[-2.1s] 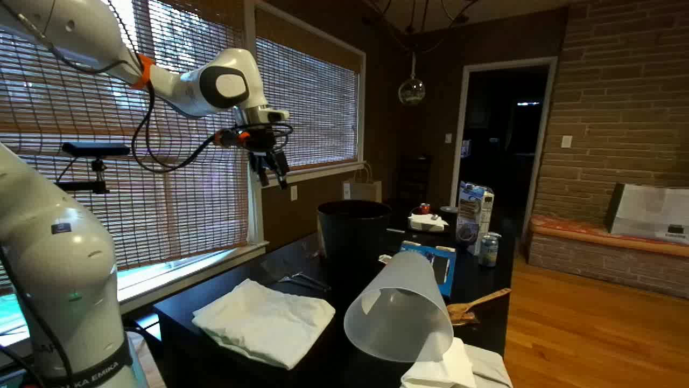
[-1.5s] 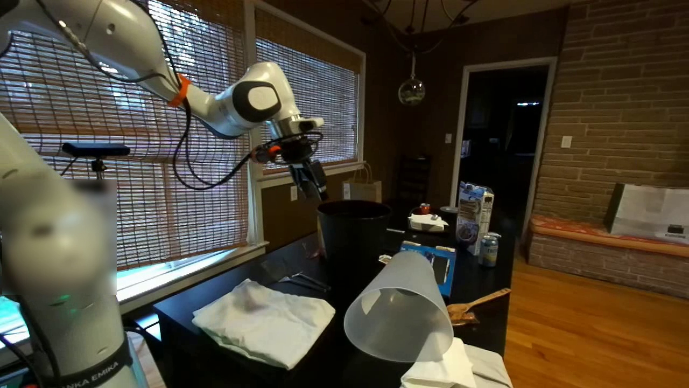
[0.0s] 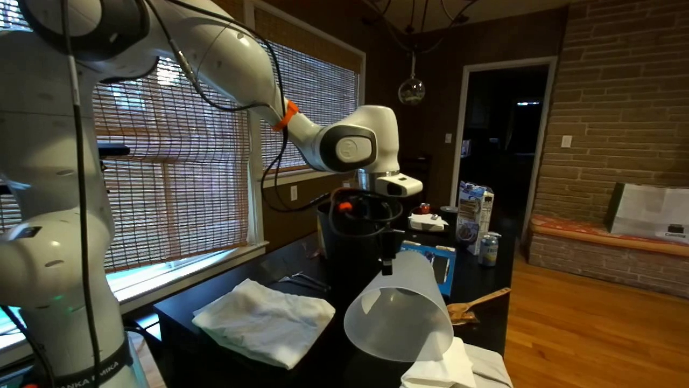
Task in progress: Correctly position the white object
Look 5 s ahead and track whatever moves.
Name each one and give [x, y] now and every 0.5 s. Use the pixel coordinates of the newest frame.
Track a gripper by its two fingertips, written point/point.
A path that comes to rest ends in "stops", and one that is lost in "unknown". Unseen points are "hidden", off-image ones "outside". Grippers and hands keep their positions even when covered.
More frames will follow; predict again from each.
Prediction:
gripper: [388, 274]/[381, 259] [374, 275]/[372, 254] [360, 286]/[368, 258] [362, 302]/[373, 270] [362, 309]/[374, 277] [366, 303]/[376, 269] [373, 300]/[380, 265] [388, 298]/[393, 263] [394, 291]/[396, 268] [396, 285]/[396, 280] [401, 271]/[401, 267]

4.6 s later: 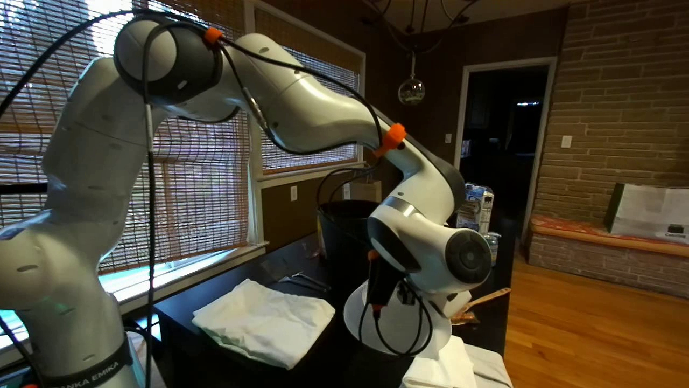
translucent white plastic bin: [399, 304] [401, 299] [403, 294] [409, 287] [414, 278] [418, 268] [416, 265] [412, 264] [408, 261] [403, 258] [401, 257]
gripper: [398, 282]/[398, 277] [400, 269]/[400, 265] [398, 262]/[397, 258] [398, 256]/[396, 252] [397, 246]/[395, 243] [396, 239]/[394, 237] [392, 236]/[389, 235] [385, 237]/[381, 235] [383, 233]/[380, 232] [377, 227]/[373, 226] [376, 225]/[373, 225]

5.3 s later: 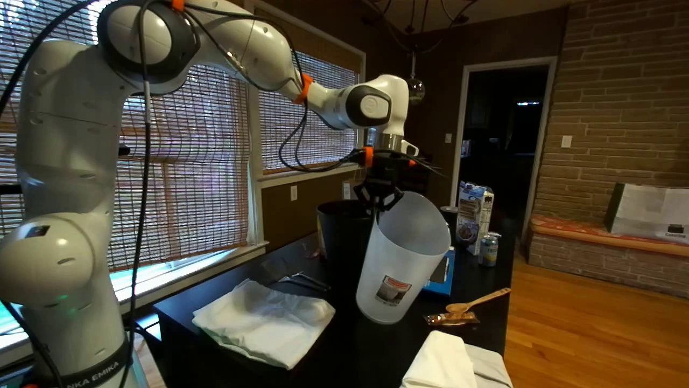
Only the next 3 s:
translucent white plastic bin: [401, 257] [400, 277] [400, 278] stops
gripper: [377, 225]/[374, 224] [381, 224]/[377, 224] [379, 225]/[375, 225] [377, 226]/[372, 227] [384, 216]/[361, 217] [396, 179]/[363, 186] [406, 147]/[373, 157]

